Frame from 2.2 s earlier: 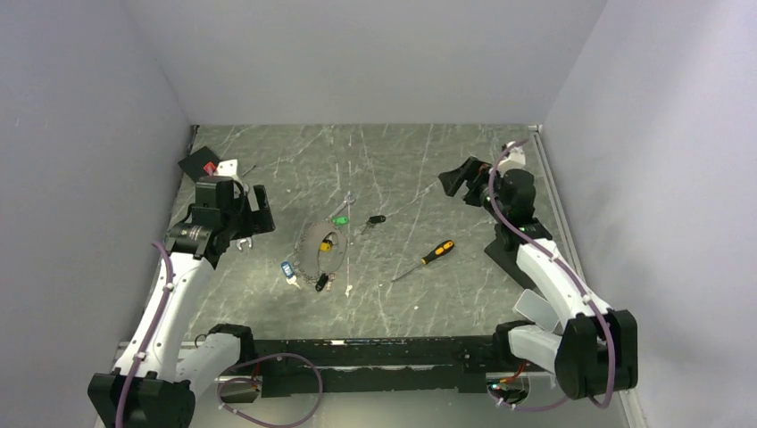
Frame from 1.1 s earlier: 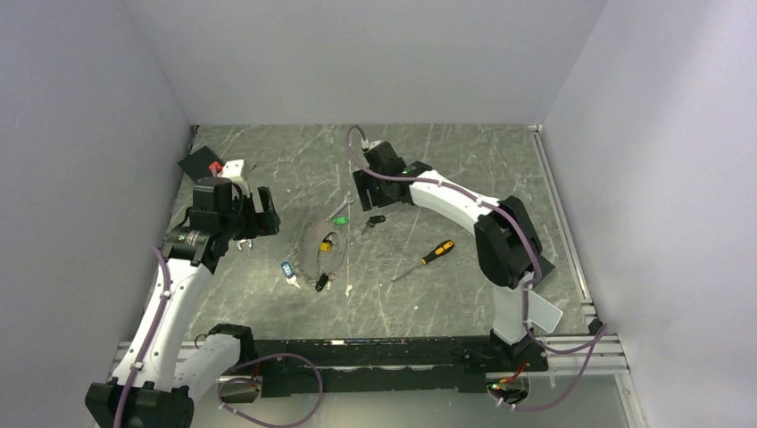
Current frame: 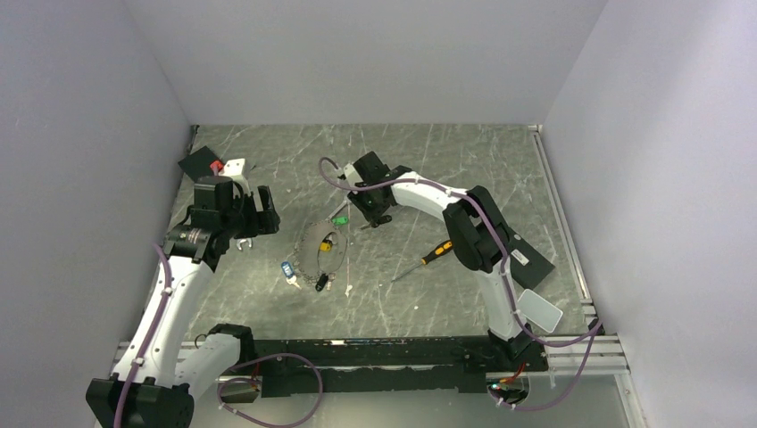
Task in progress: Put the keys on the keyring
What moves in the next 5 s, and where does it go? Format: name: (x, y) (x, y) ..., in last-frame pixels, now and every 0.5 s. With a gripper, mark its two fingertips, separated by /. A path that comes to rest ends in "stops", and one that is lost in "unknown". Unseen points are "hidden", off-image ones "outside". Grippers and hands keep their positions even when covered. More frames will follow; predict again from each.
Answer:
robot's left gripper: (247, 222)/(278, 219) (247, 222)/(278, 219) (247, 222)/(278, 219) (248, 222)/(279, 219) (248, 222)/(279, 219) (248, 222)/(279, 219) (250, 222)/(279, 219) (270, 222)/(293, 222) (272, 233)/(290, 223) (279, 234)/(292, 223) (287, 239)/(297, 228)
robot's right gripper: (368, 220)/(372, 216) (371, 218)/(371, 218) (366, 214)/(372, 209) (367, 217)/(376, 214) (371, 224)/(376, 221) (374, 222)/(374, 222) (379, 220)/(379, 220) (366, 231)/(366, 231) (370, 228)/(370, 228) stops

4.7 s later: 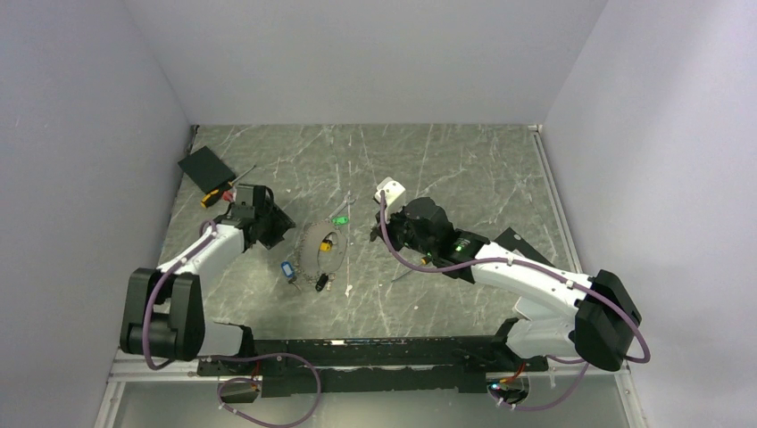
large metal keyring with coloured tags: (321, 249) (321, 249) (322, 249) (324, 251) (324, 251) (324, 251) (325, 251) (327, 251) (329, 245) (315, 236) (284, 211)
robot's left gripper: (283, 237)/(294, 225) (289, 240)/(298, 229) (298, 234)/(306, 225) (304, 233)/(306, 231) (304, 227)/(304, 227) (294, 231)/(306, 224) (296, 242)/(306, 236) (297, 244)/(310, 238) (308, 243)/(308, 243) (305, 241)/(305, 241) (286, 206)/(286, 206)

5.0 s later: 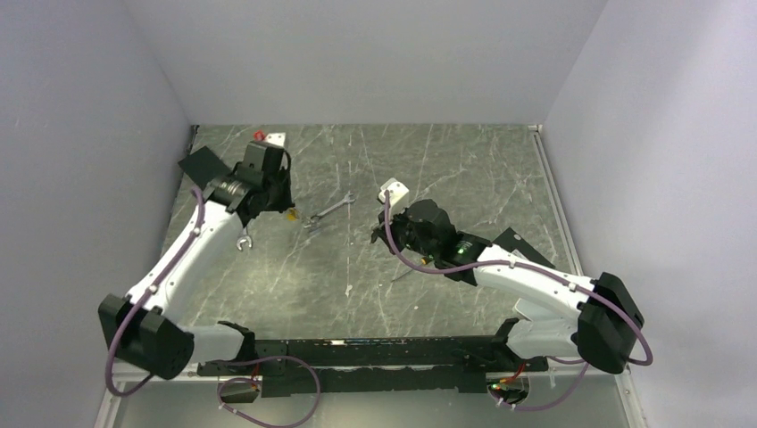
key with black tag: (375, 235) (423, 229) (435, 228) (423, 227) (414, 225) stops
large metal keyring with coloured tags: (282, 208) (324, 243) (322, 254) (327, 249) (327, 249) (325, 249) (325, 248) (310, 255) (307, 257) stops
robot's left gripper: (287, 201)/(287, 201) (348, 235)/(348, 235) (342, 258)/(365, 274) (327, 245)/(344, 250) (333, 247)/(343, 248) (343, 242)/(348, 243) (341, 238)/(341, 238) (317, 262)/(325, 262) (305, 247)/(323, 246) (315, 234)/(324, 234) (318, 234)/(326, 233)
robot's right gripper: (375, 229)/(375, 229) (427, 219)/(427, 219) (440, 221)/(440, 220) (427, 220)/(427, 220) (418, 218)/(418, 218) stops

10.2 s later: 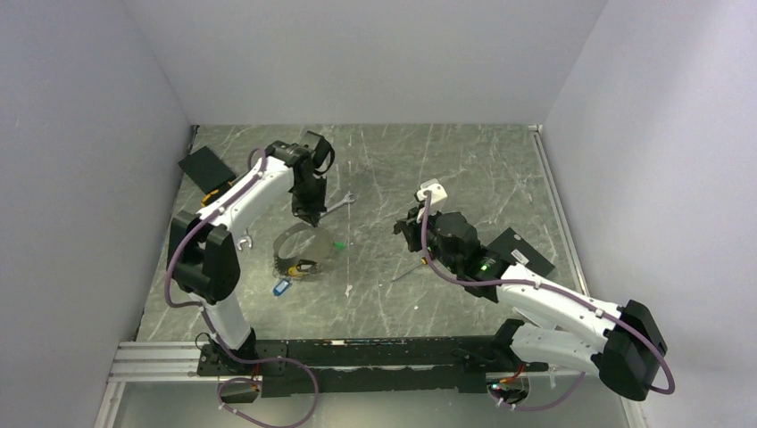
key with black tag: (399, 228) (376, 245) (374, 244) (379, 252) (384, 262) stops
large metal keyring with coloured tags: (304, 249) (318, 231) (336, 255) (337, 260) (338, 265) (338, 270) stops
robot's left gripper: (316, 225)/(316, 225) (317, 212)/(317, 212) (332, 239)/(332, 239) (348, 278)/(348, 278) (356, 274)/(356, 274) (350, 279)/(357, 275) (351, 277)/(357, 275) (355, 277)/(360, 276) (357, 277)/(361, 276) stops
robot's right gripper: (398, 221)/(398, 221) (377, 237)/(377, 237) (375, 236)/(375, 236) (381, 249)/(381, 249) (386, 255)/(386, 255) stops

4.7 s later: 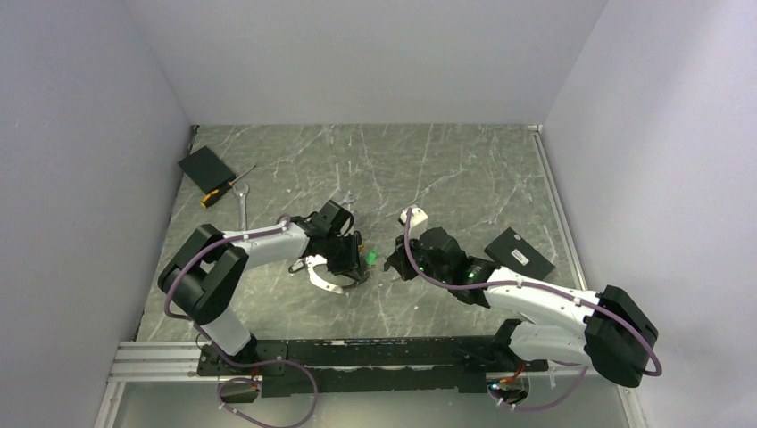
key with black tag: (387, 265) (387, 265) (382, 268) (377, 282) (373, 285) (368, 285) (364, 285) (362, 285) (361, 287) hidden hidden
robot's right gripper: (388, 259)/(388, 258) (389, 259)/(389, 259) (381, 265)/(381, 265) (374, 278)/(374, 278) (367, 278)/(367, 278) (362, 279)/(362, 279) stops

